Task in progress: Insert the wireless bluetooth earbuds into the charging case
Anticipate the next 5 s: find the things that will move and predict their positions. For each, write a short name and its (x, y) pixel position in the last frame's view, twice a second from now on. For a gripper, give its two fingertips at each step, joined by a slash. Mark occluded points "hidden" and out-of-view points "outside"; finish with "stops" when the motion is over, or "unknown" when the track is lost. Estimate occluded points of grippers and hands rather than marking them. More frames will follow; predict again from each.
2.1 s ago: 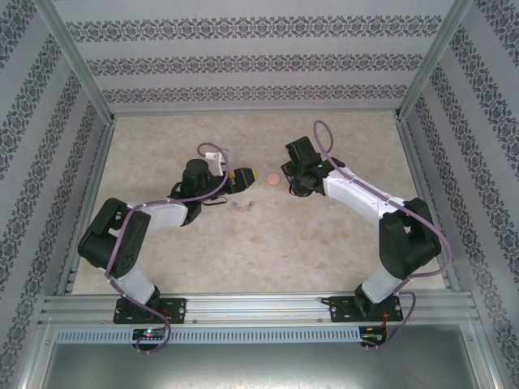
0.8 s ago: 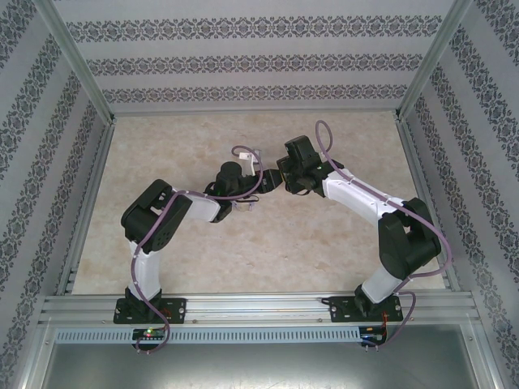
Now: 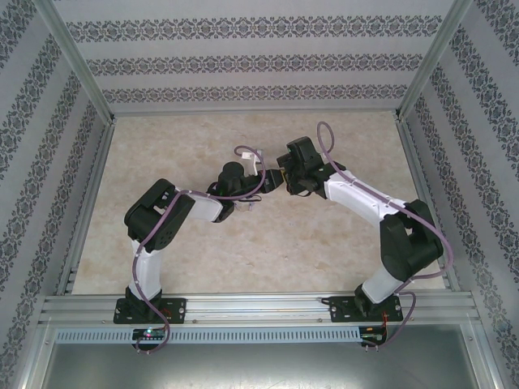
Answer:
robot's left gripper: (284, 174)/(286, 174) (279, 173)/(281, 173) (274, 170)/(276, 170) (275, 175)/(277, 176) (274, 173)/(276, 174) stops
robot's right gripper: (282, 164)/(289, 182) (310, 149)/(321, 171) (296, 171)/(314, 179) (280, 171)/(297, 174) (292, 176)/(307, 181) (291, 174)/(303, 177) (284, 174)/(294, 176) (281, 173)/(289, 174) (280, 173)/(287, 173) (281, 171)/(282, 172) (282, 170)/(283, 170)

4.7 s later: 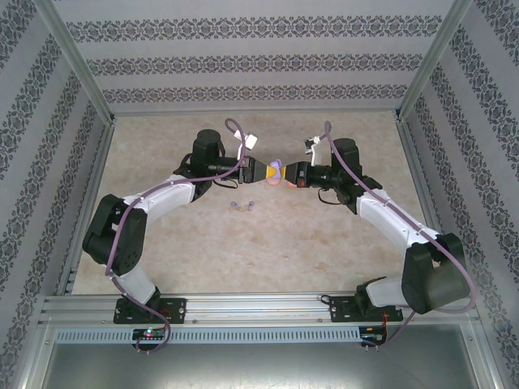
purple charging case: (276, 169) (280, 166) (276, 169) (268, 177) (266, 177) (262, 177) (255, 171) (246, 161) (236, 150) (218, 137) (193, 123)
robot's left gripper: (274, 171)/(275, 172) (271, 169)/(275, 172) (258, 155)/(264, 162) (252, 176)/(258, 183) (255, 178)/(260, 183) (259, 180)/(262, 184) (259, 182)/(260, 183) (256, 181)/(257, 182) (239, 161)/(241, 163) (215, 129)/(219, 131) (188, 123)/(193, 123)
robot's right gripper: (281, 171)/(282, 171) (284, 169)/(285, 169) (285, 167)/(285, 167) (278, 178)/(278, 178) (271, 175)/(271, 175) (267, 176)/(267, 176) (266, 176)/(266, 175) (268, 175)/(276, 169) (274, 193)/(290, 188) (248, 200)/(264, 196) (232, 202)/(246, 197)

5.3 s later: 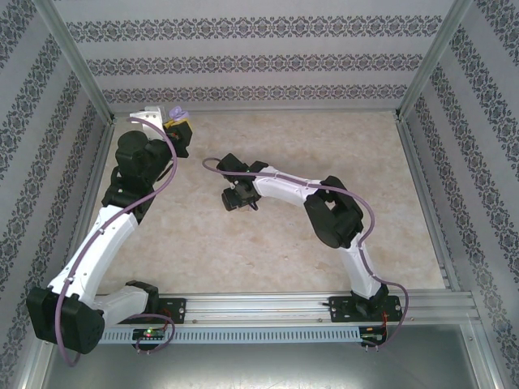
purple charging case: (178, 115) (178, 115) (178, 116) (180, 116) (182, 117) (186, 119) (191, 124) (212, 137) (243, 149) (257, 156) (259, 153)
robot's left gripper: (181, 120)/(187, 120) (181, 121)/(186, 121) (181, 121)/(186, 121) (183, 121)/(188, 122) (185, 122)/(190, 122) (187, 123)/(192, 123) (192, 125)/(197, 126) (208, 137)/(212, 140) (244, 158)/(248, 162) (258, 161)/(261, 166) (260, 157)/(263, 162)
robot's right gripper: (232, 204)/(245, 199) (231, 205)/(242, 200) (230, 208)/(240, 203) (232, 207)/(240, 203) (232, 206)/(239, 203) (233, 204)/(237, 202) (241, 187)/(245, 186) (268, 161)/(273, 160) (284, 138)/(290, 137) (275, 142)/(281, 140) (268, 146)/(273, 144)

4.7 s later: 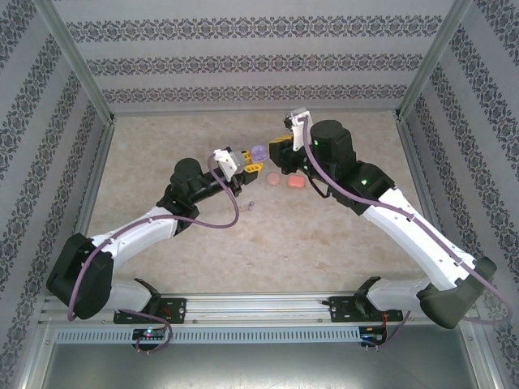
robot's right gripper: (270, 144)/(276, 142) (267, 147)/(273, 144) (266, 150)/(271, 147) (258, 154)/(263, 151) (256, 153)/(261, 150) (258, 152)/(262, 149) (254, 157)/(258, 154) (246, 162)/(262, 151) (269, 138)/(292, 131) (292, 138)/(316, 137) (283, 162)/(305, 164)

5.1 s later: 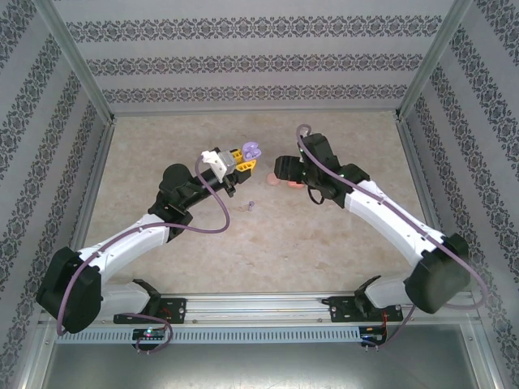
purple charging case: (251, 151) (243, 149) (225, 143) (214, 141) (204, 139) stops
purple earbud: (248, 155) (241, 153) (223, 148) (213, 145) (204, 143) stops
robot's left gripper: (252, 155)/(255, 160) (245, 153)/(249, 158) (226, 147)/(231, 150) (215, 143)/(220, 147) (207, 142)/(212, 145) stops
robot's right gripper: (281, 165)/(303, 168) (267, 190)/(287, 192) (256, 196)/(272, 200) (250, 197)/(265, 201) (249, 200)/(261, 203) (248, 202)/(258, 203) (249, 203)/(257, 204) stops

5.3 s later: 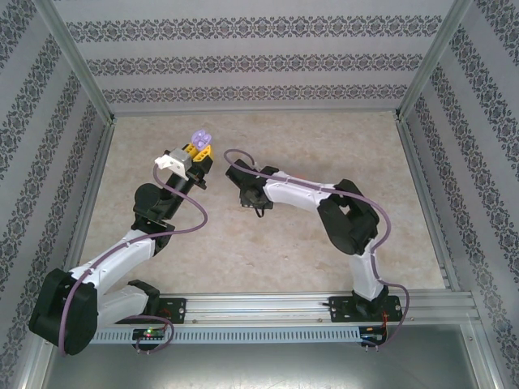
purple charging case: (201, 139) (209, 145) (221, 151) (235, 156) (242, 157) (243, 157) stops
purple earbud: (200, 143) (208, 149) (219, 155) (232, 160) (240, 161) (241, 161) (241, 162) (241, 163) (241, 163) hidden hidden
robot's left gripper: (204, 143)/(209, 146) (210, 147)/(215, 150) (222, 155)/(226, 159) (236, 160)/(239, 164) (245, 163)/(247, 168) stops
robot's right gripper: (254, 200)/(259, 201) (263, 168)/(268, 168) (268, 142)/(275, 143) (259, 139)/(266, 137) (252, 149)/(258, 146) (249, 152)/(255, 150) (246, 154)/(252, 151) (245, 154)/(251, 152) stops

